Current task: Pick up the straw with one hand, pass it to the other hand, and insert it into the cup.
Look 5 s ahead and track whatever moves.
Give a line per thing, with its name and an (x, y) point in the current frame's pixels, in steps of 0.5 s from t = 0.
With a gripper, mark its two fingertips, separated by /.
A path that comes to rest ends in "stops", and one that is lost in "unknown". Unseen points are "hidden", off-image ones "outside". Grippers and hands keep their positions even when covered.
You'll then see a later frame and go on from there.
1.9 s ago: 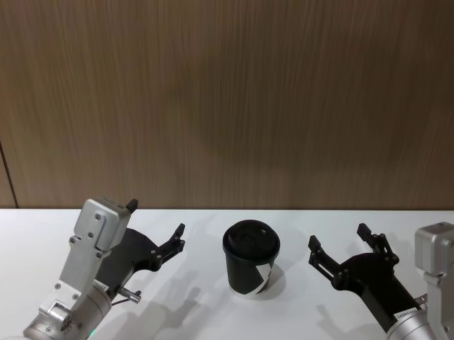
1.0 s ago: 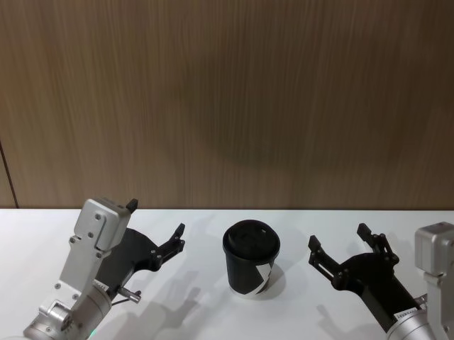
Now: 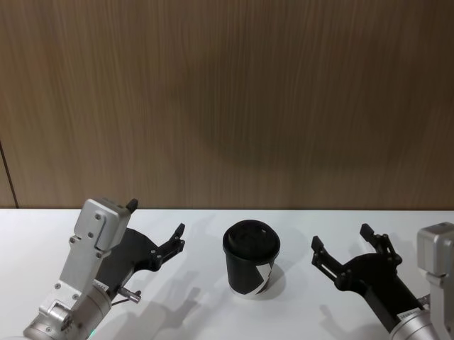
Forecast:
robot's right gripper: (316, 239)/(364, 226) (349, 253)/(397, 239) (380, 278)/(429, 270) (385, 297)/(433, 291) (386, 310)/(433, 303) (381, 312)/(427, 305) (372, 303)/(417, 297) (371, 296)/(417, 291) (367, 305)/(412, 298) (363, 306)/(408, 302) (371, 304)/(399, 303)

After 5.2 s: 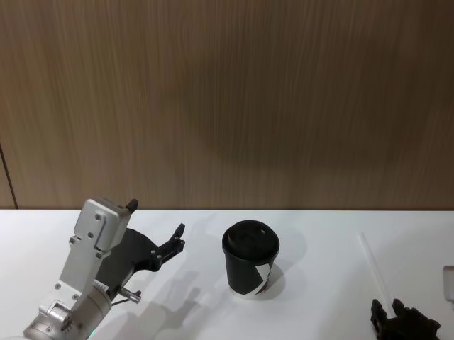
white plastic straw: (381, 278) (371, 275) (367, 263) (365, 238) (363, 203) (353, 185) (338, 187) (324, 193) (309, 198) stops
robot's left gripper: (136, 201)/(181, 225) (136, 201)/(181, 225) (136, 201)/(181, 225) (136, 201)/(181, 225) (136, 201)/(181, 225) (136, 201)/(181, 225) (136, 201)/(181, 225) (138, 200)/(183, 225) (158, 198)/(200, 227) (186, 198)/(224, 233) (209, 203)/(240, 242)
robot's right gripper: (376, 305)/(395, 304) (385, 306)/(387, 306) (385, 300)/(387, 300) (386, 273)/(387, 273) (386, 246)/(387, 246) (381, 235)/(383, 235) (367, 242)/(368, 242) (355, 254)/(356, 254) (353, 259)/(353, 258) stops

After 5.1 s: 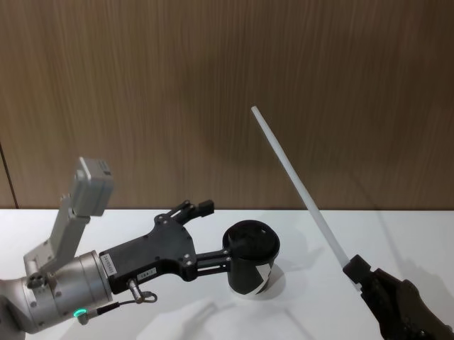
robot's left gripper: (213, 203)/(243, 242) (238, 181)/(261, 219) (261, 163)/(279, 194) (269, 167)/(287, 190) (281, 172)/(300, 192) (288, 169)/(307, 185) (290, 165)/(310, 180) (292, 165)/(311, 179) (297, 166)/(315, 180) (301, 171)/(310, 177) (301, 175)/(304, 176)

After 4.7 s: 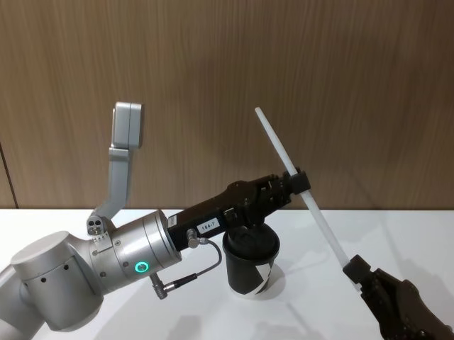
white plastic straw: (309, 199) (307, 198) (306, 198) (301, 195) (293, 190) (277, 182) (263, 174) (262, 170) (261, 165) (265, 162) (268, 163)
robot's left gripper: (302, 173)/(306, 176) (301, 175)/(303, 177) (300, 175)/(301, 176) (300, 175)/(301, 176) (292, 174)/(294, 175) (280, 171)/(281, 173) (266, 166)/(268, 167) (260, 163)/(262, 164) (263, 156)/(265, 158) (268, 149)/(269, 151) (270, 155)/(272, 156)
robot's right gripper: (352, 261)/(352, 260) (352, 261)/(352, 260) (351, 261)/(352, 258) (344, 263)/(351, 249) (341, 271)/(355, 245) stops

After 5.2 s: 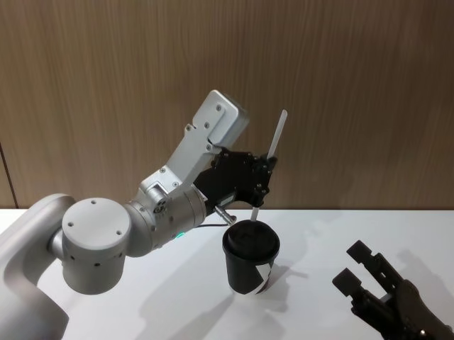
white plastic straw: (269, 166) (271, 169) (272, 172) (269, 176) (269, 180) (262, 200) (268, 221) stops
robot's left gripper: (271, 157)/(273, 158) (273, 160)/(275, 161) (274, 162)/(276, 164) (271, 166)/(273, 167) (271, 170)/(273, 171) (269, 168)/(279, 175) (262, 161)/(289, 183) (257, 157)/(294, 188) (257, 157)/(294, 188) (255, 169)/(291, 201) (239, 185)/(276, 218)
robot's right gripper: (341, 273)/(356, 244) (341, 273)/(356, 244) (341, 273)/(356, 244) (341, 273)/(356, 244) (341, 273)/(356, 244) (341, 273)/(356, 244) (341, 273)/(356, 244) (341, 273)/(356, 244) (341, 272)/(356, 244) (338, 258)/(355, 234) (333, 231)/(354, 212)

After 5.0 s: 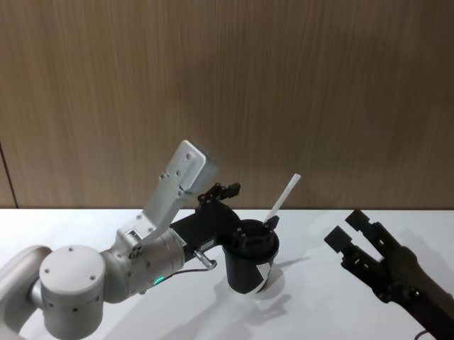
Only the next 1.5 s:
robot's left gripper: (239, 185)/(276, 218) (229, 185)/(267, 220) (224, 183)/(263, 219) (223, 182)/(261, 219)
robot's right gripper: (333, 231)/(354, 212) (329, 217)/(353, 196) (324, 213)/(349, 187) (322, 212)/(348, 185)

